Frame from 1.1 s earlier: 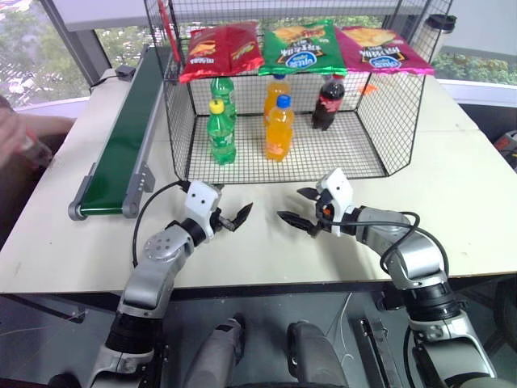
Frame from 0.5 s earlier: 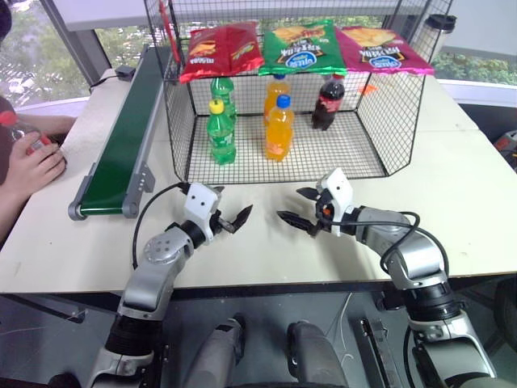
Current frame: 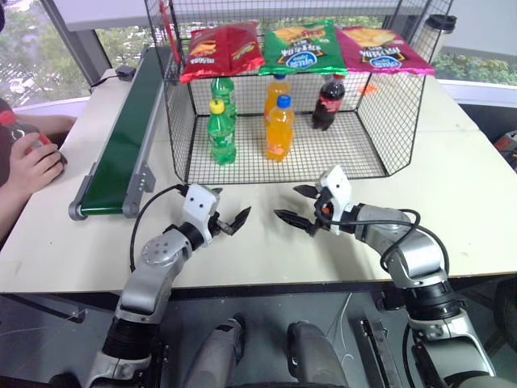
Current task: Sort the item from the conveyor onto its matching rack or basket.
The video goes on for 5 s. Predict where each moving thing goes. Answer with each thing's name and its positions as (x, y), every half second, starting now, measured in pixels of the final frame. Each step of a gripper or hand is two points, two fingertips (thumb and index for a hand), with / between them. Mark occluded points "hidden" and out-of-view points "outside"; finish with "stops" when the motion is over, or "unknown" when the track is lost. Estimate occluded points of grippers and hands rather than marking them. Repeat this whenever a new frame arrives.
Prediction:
cola bottle with red cap: (35, 141) (48, 126) (111, 48) (130, 65) (127, 82) (116, 106) (102, 140) (97, 158) (151, 167) (246, 185) (275, 196)
left gripper: (223, 188)/(251, 207) (221, 187)/(250, 205) (222, 184)/(251, 202) (166, 169)/(204, 181) (103, 165)/(150, 169) (76, 177)/(124, 178) (80, 177)/(126, 178) (90, 171)/(133, 169) (147, 176)/(184, 179) (237, 196)/(267, 209) (265, 205)/(292, 219)
right gripper: (292, 188)/(274, 210) (291, 188)/(272, 211) (290, 187)/(271, 209) (279, 177)/(263, 205) (269, 171)/(256, 202) (267, 173)/(254, 205) (268, 174)/(254, 206) (269, 174)/(255, 206) (271, 170)/(256, 201) (275, 162)/(258, 193) (281, 160)/(261, 188)
human hand: (39, 135)/(57, 146) (54, 124)/(69, 135) (120, 39)/(130, 52) outside outside outside outside outside outside outside outside

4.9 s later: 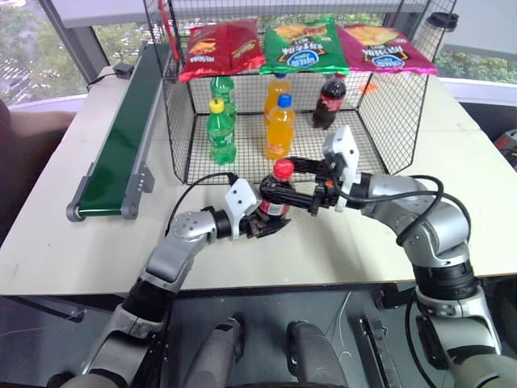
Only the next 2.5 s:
cola bottle with red cap: (275, 196) (275, 196) (299, 163) (331, 138) (332, 131) (329, 131)
left gripper: (265, 205)/(292, 219) (263, 203)/(292, 221) (258, 200)/(278, 230) (236, 198)/(262, 217) (231, 195)/(259, 213) (220, 186)/(251, 201)
right gripper: (281, 159)/(260, 190) (279, 163)/(263, 179) (303, 134)/(290, 145) (336, 113)/(326, 123) (338, 106)/(326, 116) (347, 143)/(325, 163)

